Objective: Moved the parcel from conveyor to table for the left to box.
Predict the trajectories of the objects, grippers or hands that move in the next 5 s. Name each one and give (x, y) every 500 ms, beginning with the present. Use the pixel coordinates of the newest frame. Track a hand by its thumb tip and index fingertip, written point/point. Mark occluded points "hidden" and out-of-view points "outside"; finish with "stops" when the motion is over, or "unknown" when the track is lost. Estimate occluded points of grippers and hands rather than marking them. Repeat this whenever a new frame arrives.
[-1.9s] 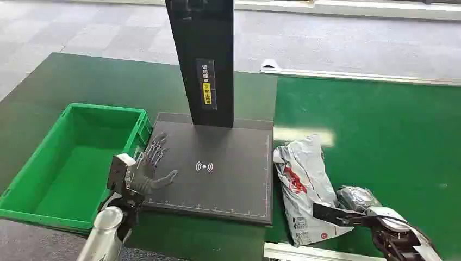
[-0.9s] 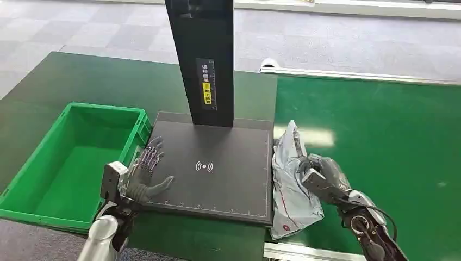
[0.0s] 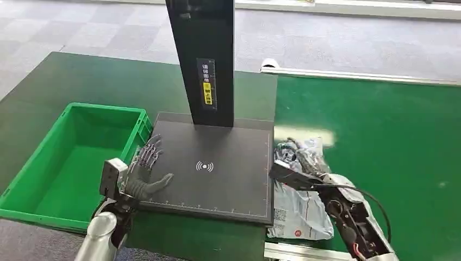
grey plastic parcel with red logo: (300, 190) (297, 190) (296, 191) (297, 183) (300, 162) (299, 144) (189, 146) (201, 164) (205, 169) (203, 165) (202, 162)
white plastic parcel with red print: hidden hidden hidden hidden hidden hidden hidden (459, 193) (457, 195) (455, 198) (452, 200)
left robot hand: (173, 174)/(159, 135) (178, 169)/(167, 132) (177, 172)/(164, 134) (173, 175)/(160, 137) (167, 178)/(153, 139) (147, 163)/(118, 127) (125, 142)/(84, 111) (131, 136)/(93, 104) (141, 139)/(108, 105) (153, 148)/(128, 112) (172, 159)/(153, 116)
right robot hand: (279, 154)/(288, 139) (277, 180)/(275, 166) (279, 181)/(277, 167) (285, 172)/(283, 156) (298, 148)/(295, 128) (292, 131)/(288, 104) (191, 148)/(179, 121) (198, 147)/(193, 126) (212, 144)/(213, 120) (231, 139)/(237, 105) (262, 138)/(280, 102)

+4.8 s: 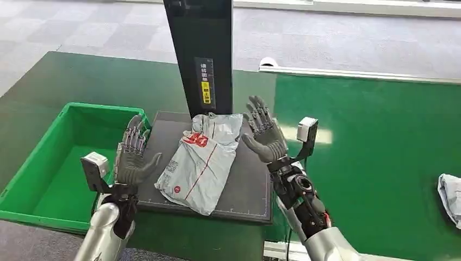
grey plastic parcel with red logo: (202, 162) (202, 162) (203, 162) (204, 161) (190, 152) (173, 141) (156, 130) (48, 105) (29, 128) (81, 164) (83, 163)
white plastic parcel with red print: (453, 200) (449, 200) (446, 201) (444, 202) (441, 202) (438, 203) (436, 203) (433, 203) (429, 204) (426, 203) (423, 203)
left robot hand: (160, 154)/(140, 115) (191, 166)/(174, 118) (203, 169)/(197, 129) (209, 169)/(218, 142) (196, 163)/(199, 140) (178, 155)/(170, 134) (160, 146)/(142, 128) (74, 138)/(47, 122) (46, 145)/(19, 131) (98, 162)/(78, 144) (90, 150)/(60, 124)
right robot hand: (243, 136)/(251, 97) (290, 142)/(323, 111) (301, 148)/(337, 119) (302, 154)/(338, 126) (306, 156)/(342, 128) (311, 157)/(348, 129) (316, 158)/(353, 130) (321, 156)/(359, 130) (324, 160)/(362, 134) stops

